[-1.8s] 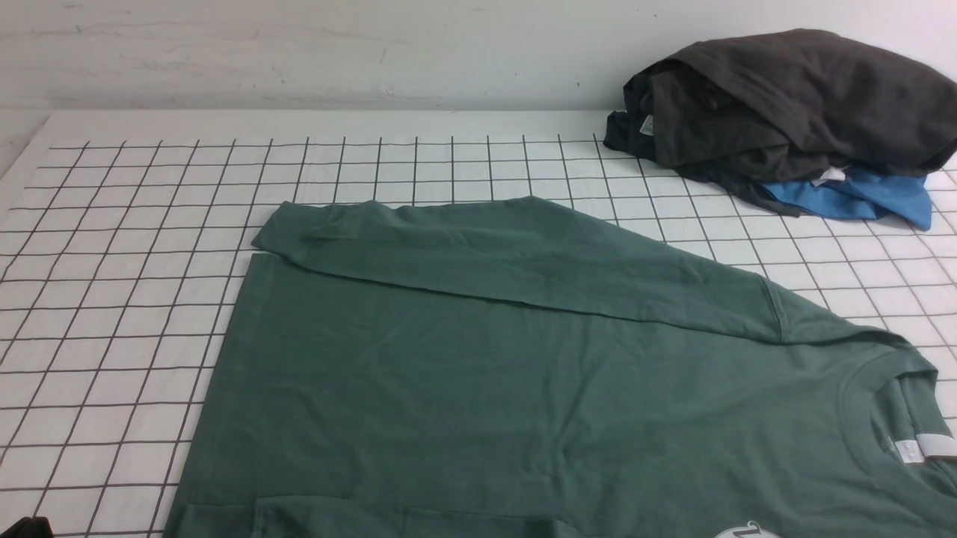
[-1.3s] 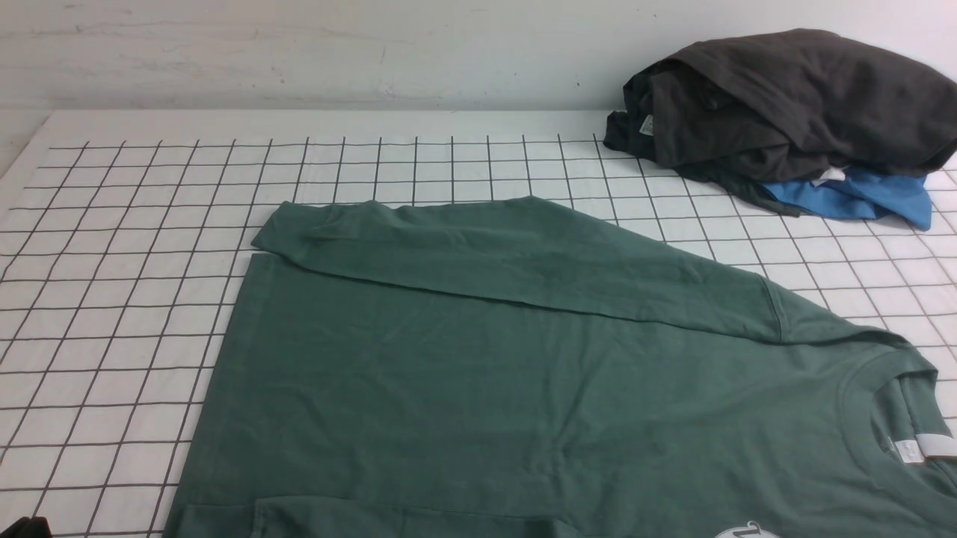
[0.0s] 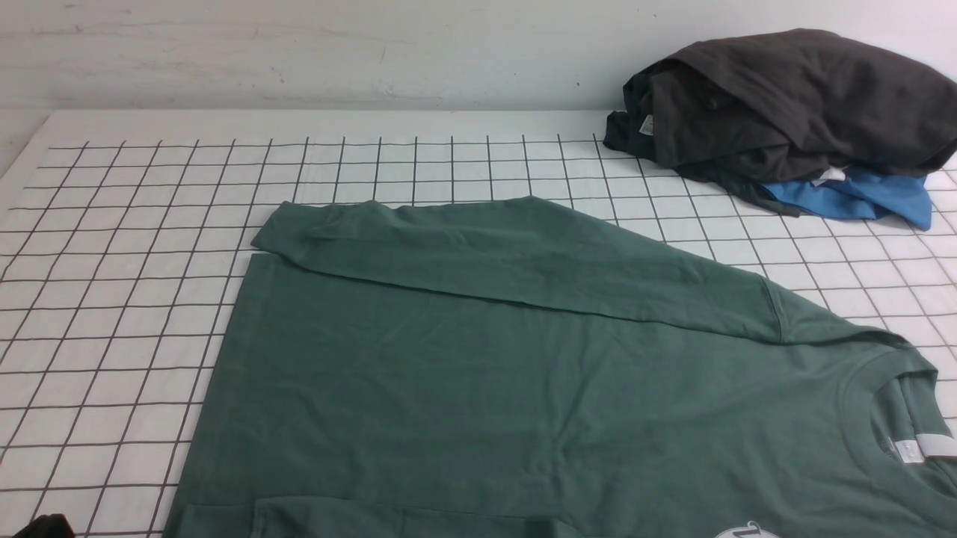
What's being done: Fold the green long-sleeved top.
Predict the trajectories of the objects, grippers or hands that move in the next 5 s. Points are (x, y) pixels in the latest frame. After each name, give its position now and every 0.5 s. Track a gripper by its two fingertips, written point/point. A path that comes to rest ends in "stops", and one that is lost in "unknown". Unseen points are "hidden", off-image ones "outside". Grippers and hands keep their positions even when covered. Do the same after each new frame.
robot's left gripper: (62, 534)/(62, 534) (107, 492)/(107, 492) (107, 471)/(108, 471) (46, 461)/(46, 461) (160, 498)/(199, 522) (208, 509)/outside (227, 520)/(256, 536) (239, 522)/(245, 525) (217, 520)/outside (243, 515)/(250, 519) (278, 357)/(281, 358)
robot's right gripper: outside outside outside outside (853, 526)/(854, 526) (857, 533)/(857, 533) outside (855, 532)/(855, 531) (854, 530)/(855, 530) (854, 530)/(855, 530) (850, 514)/(851, 514)

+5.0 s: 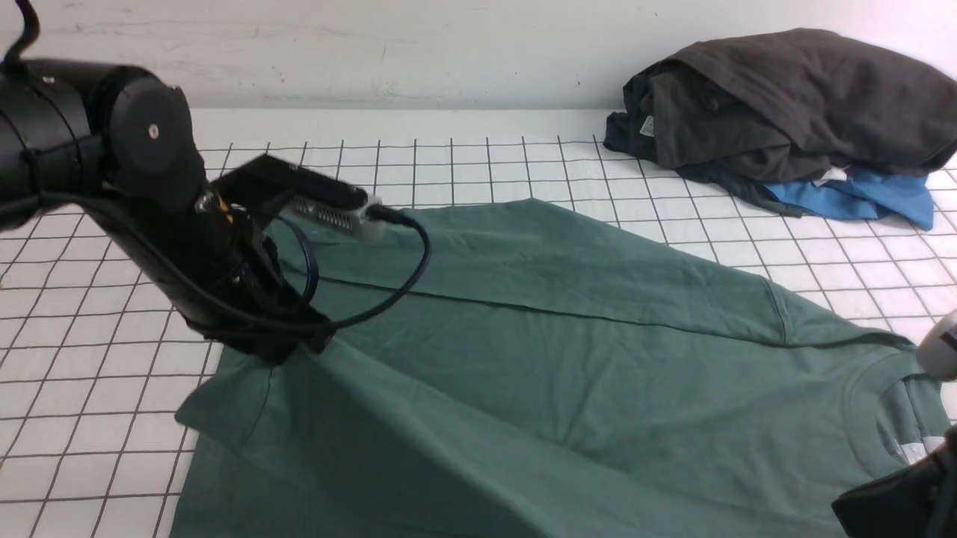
green long-sleeved top: (528, 395) (528, 395) (528, 395) (528, 395) (528, 395) (528, 393) (529, 399) (531, 414) stops
robot's left gripper: (278, 357)/(281, 358) (268, 355)/(278, 361) (222, 269)/(272, 286) (243, 239)/(288, 245) (261, 239)/(294, 240) (271, 224)/(272, 224) (236, 206)/(238, 206) (206, 431)/(208, 431) (194, 494)/(242, 498) outside outside
robot's right gripper: (850, 514)/(851, 514) (860, 516)/(860, 516) (873, 458)/(873, 457) (866, 449)/(867, 449) (867, 453)/(868, 453) (868, 456)/(868, 456) (870, 448)/(870, 447) (864, 470)/(864, 470) (874, 530)/(874, 529) outside outside

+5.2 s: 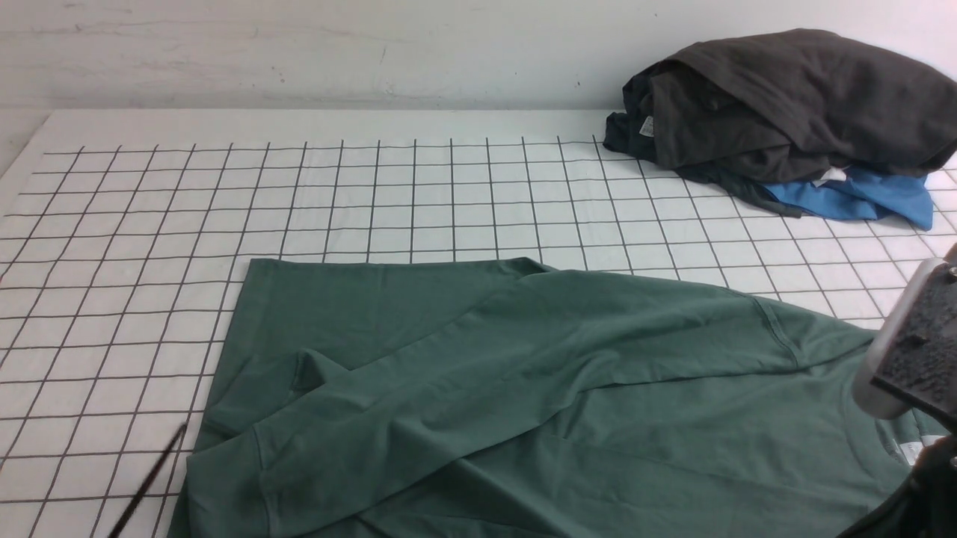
green long-sleeved top: (531, 417) (531, 417) (531, 417) (531, 417) (531, 417) (531, 417) (531, 417) (531, 417) (531, 417) (531, 417) (504, 402)
robot's left gripper: outside outside outside outside outside outside outside outside outside outside (214, 494)/(215, 497)
robot's right gripper: outside outside outside outside outside outside outside outside outside outside (827, 433)/(827, 428)

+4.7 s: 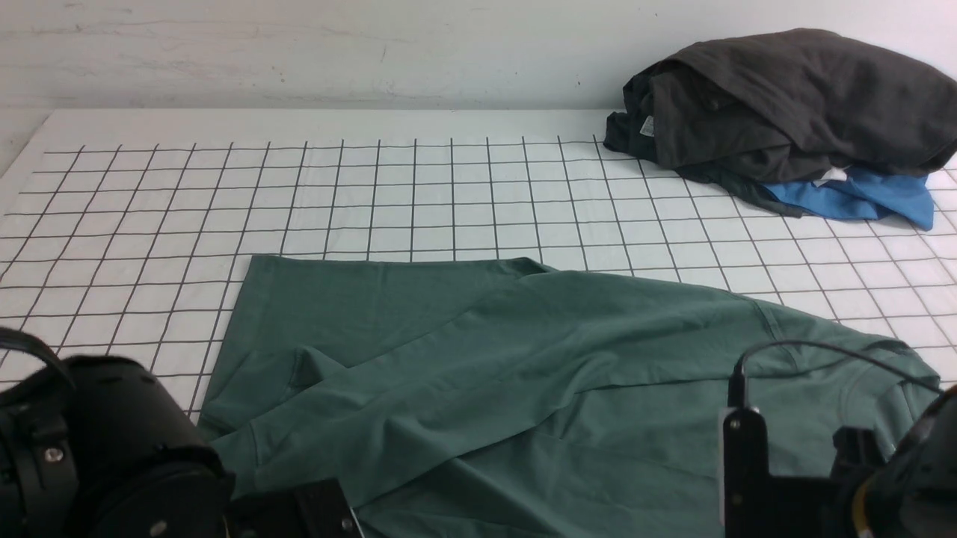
green long-sleeved top: (531, 417) (486, 392) (515, 368) (524, 349) (524, 345) stops
robot's left gripper: outside (213, 406)/(215, 409) (274, 266)/(276, 268) (285, 241)/(287, 242) (289, 236)/(297, 246) (246, 199)/(281, 228) (272, 219)/(278, 222) (275, 221)/(275, 221) (270, 233)/(270, 233) (324, 251)/(324, 251) (345, 256)/(345, 256)
robot's right gripper: outside (801, 359)/(802, 355) (735, 304)/(736, 301) (722, 275)/(724, 272) (702, 282)/(704, 277) (707, 247)/(732, 221) (561, 324)/(561, 323) (598, 231)/(598, 231) (723, 165)/(723, 165) (889, 300)/(889, 300) (890, 365)/(944, 366)

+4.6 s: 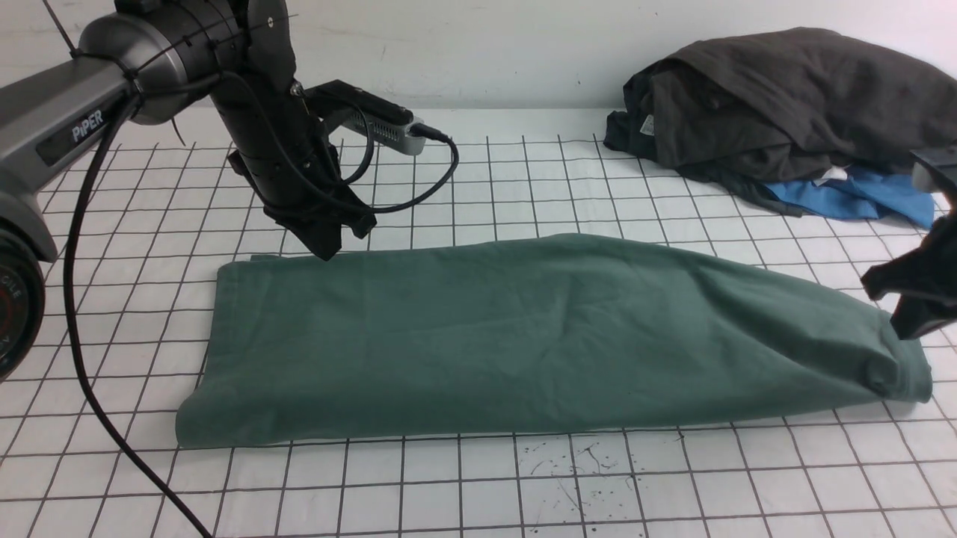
green long-sleeved top: (529, 341) (529, 341) (532, 340) (580, 331) (604, 309) (543, 328) (522, 343) stops
robot's left gripper: (329, 252)/(329, 252) (345, 256)/(345, 256) (345, 256)/(345, 256) (313, 184)/(313, 184) (223, 79)/(223, 79) outside outside (142, 1)/(142, 1) outside outside outside
robot's right gripper: (904, 326)/(905, 326) (883, 361)/(949, 362) (866, 362)/(918, 364) outside (789, 71)/(796, 69) (425, 237)/(430, 234) (412, 232)/(456, 210) (403, 385)/(408, 382) (422, 246)/(423, 246) (654, 82)/(655, 82) (810, 158)/(810, 157)

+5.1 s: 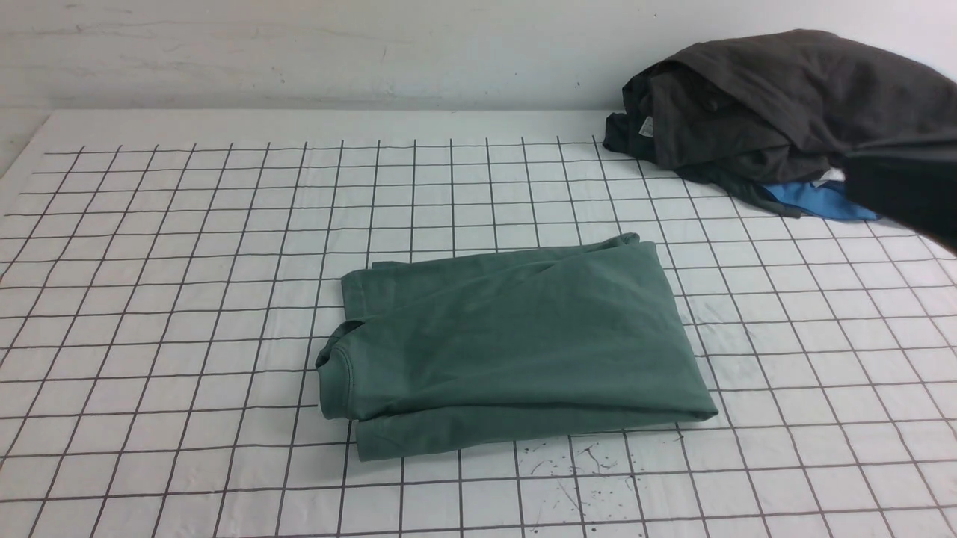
robot's left gripper: outside outside outside outside outside outside outside outside outside (10, 533)/(11, 533) (12, 534)/(12, 534)
robot's right gripper: (865, 171)/(865, 171) outside outside outside outside stops

